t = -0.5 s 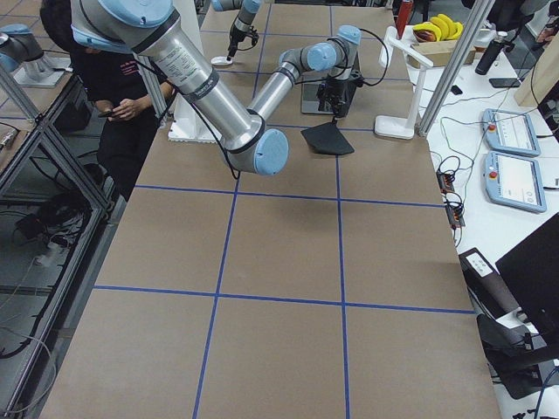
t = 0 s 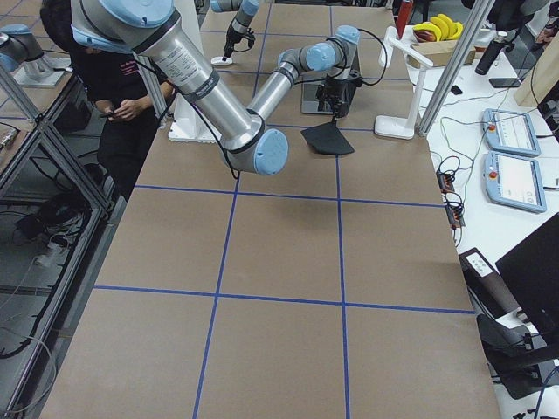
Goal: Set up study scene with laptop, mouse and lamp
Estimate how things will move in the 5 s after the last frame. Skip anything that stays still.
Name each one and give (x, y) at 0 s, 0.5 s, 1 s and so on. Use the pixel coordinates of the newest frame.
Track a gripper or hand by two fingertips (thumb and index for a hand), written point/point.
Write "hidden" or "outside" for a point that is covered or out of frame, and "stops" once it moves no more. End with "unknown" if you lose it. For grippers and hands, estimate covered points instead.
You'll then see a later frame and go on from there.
white computer mouse: (222, 61) (222, 61) (222, 61) (222, 61) (222, 61) (222, 61) (222, 61) (222, 60) (230, 60) (245, 62) (262, 70)
robot's left gripper: (224, 52)/(223, 61) (222, 54)/(221, 62) (221, 54)/(219, 62) (221, 55)/(219, 63) (220, 56)/(219, 64) (219, 57)/(218, 64) (219, 58)/(218, 64) (219, 58)/(218, 63) (225, 56)/(225, 61) (241, 56)/(240, 60) (260, 69)/(259, 73)
robot's right gripper: (320, 112)/(333, 124) (320, 113)/(332, 125) (319, 113)/(332, 125) (318, 112)/(331, 124) (318, 112)/(331, 123) (317, 111)/(330, 122) (317, 112)/(330, 123) (316, 112)/(329, 123) (314, 114)/(328, 126) (323, 123)/(337, 135) (337, 142)/(350, 157)

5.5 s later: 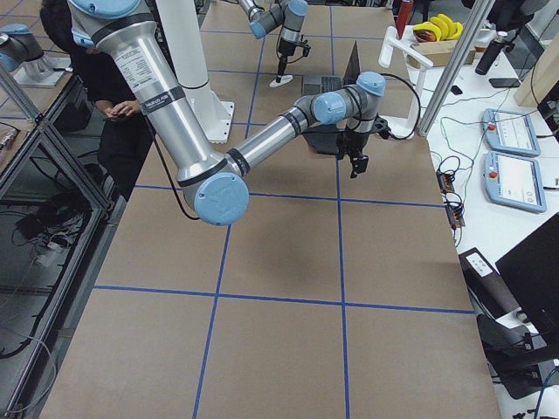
white computer mouse: (281, 81) (297, 88) (313, 98) (327, 110) (333, 117) (334, 123) (333, 129) stops
hand on the right: (114, 108)/(112, 113) (115, 108)/(112, 113) (115, 107)/(113, 113) outside outside outside outside (115, 97)/(115, 104) (111, 80)/(108, 84) (116, 80)/(112, 83) (134, 107)/(133, 111)
robot's left gripper: (278, 78)/(277, 82) (292, 81)/(292, 85) (310, 95)/(311, 101) (324, 109)/(325, 115) (330, 114)/(331, 121) (329, 114)/(330, 123) (324, 110)/(325, 119) (313, 70)/(311, 79) (327, 20)/(322, 29) outside outside
robot's right gripper: (340, 160)/(352, 177) (339, 168)/(351, 186) (338, 181)/(349, 201) (338, 184)/(349, 204) (338, 185)/(349, 205) (338, 193)/(346, 215) (338, 212)/(342, 238) (316, 232)/(314, 262) (314, 240)/(314, 270) (311, 251)/(310, 281) (299, 261)/(298, 291)

